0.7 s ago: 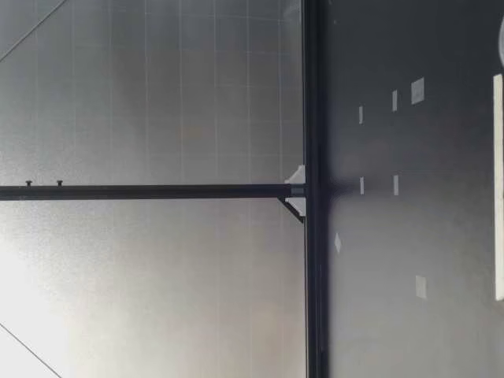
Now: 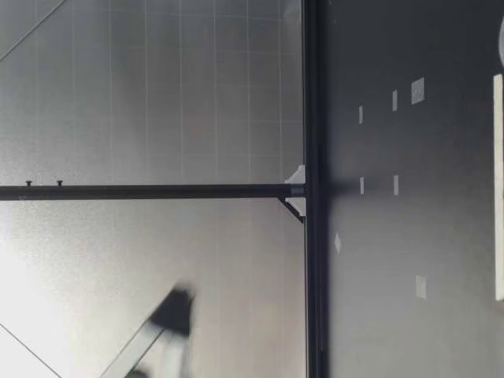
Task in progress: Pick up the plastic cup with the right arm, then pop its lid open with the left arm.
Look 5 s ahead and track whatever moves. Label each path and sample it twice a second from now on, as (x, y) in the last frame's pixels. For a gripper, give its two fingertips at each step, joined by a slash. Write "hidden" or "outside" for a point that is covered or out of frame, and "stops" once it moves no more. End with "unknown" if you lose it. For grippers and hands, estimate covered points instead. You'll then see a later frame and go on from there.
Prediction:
clear plastic cup: (502, 43) (502, 43) (502, 43) (502, 43) (502, 43) hidden (502, 46) (319, 15) (260, 15) (293, 30) (336, 43)
clear plastic lid: (502, 43) (502, 43) (502, 43) (502, 43) (502, 43) hidden (497, 45) (303, 15) (231, 21) (261, 35) (301, 59)
left gripper: (182, 288)/(188, 291) (313, 189)/(313, 191) (443, 90)/(438, 91) (488, 69)/(483, 70) (502, 69)/(502, 71) (502, 67)/(502, 70) (502, 78)/(502, 81) (362, 136)/(375, 144) (222, 118)/(312, 126) (185, 94)/(298, 104) (149, 83)/(268, 89)
right gripper: outside outside outside outside outside outside outside outside (287, 7)/(289, 24) (322, 33)/(312, 54) (370, 57)/(348, 82)

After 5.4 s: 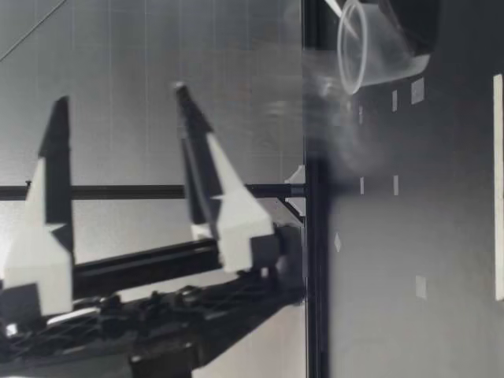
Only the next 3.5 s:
clear plastic cup: (382, 43) (216, 8) (205, 7) (194, 7) (204, 9) (209, 9) (213, 10) (215, 10)
left gripper: (64, 98)/(180, 84) (169, 176)/(224, 172) (192, 186)/(216, 183) (214, 197)/(207, 194) (214, 197)/(207, 193) (214, 195)/(208, 191) (221, 196)/(212, 191) (224, 196)/(215, 191)
right gripper: (424, 54)/(402, 76) (249, 3)/(254, 37) (233, 5)/(241, 37) (217, 7)/(228, 38) (228, 9)/(237, 39) (232, 9)/(241, 40) (237, 10)/(245, 40) (240, 10)/(247, 40)

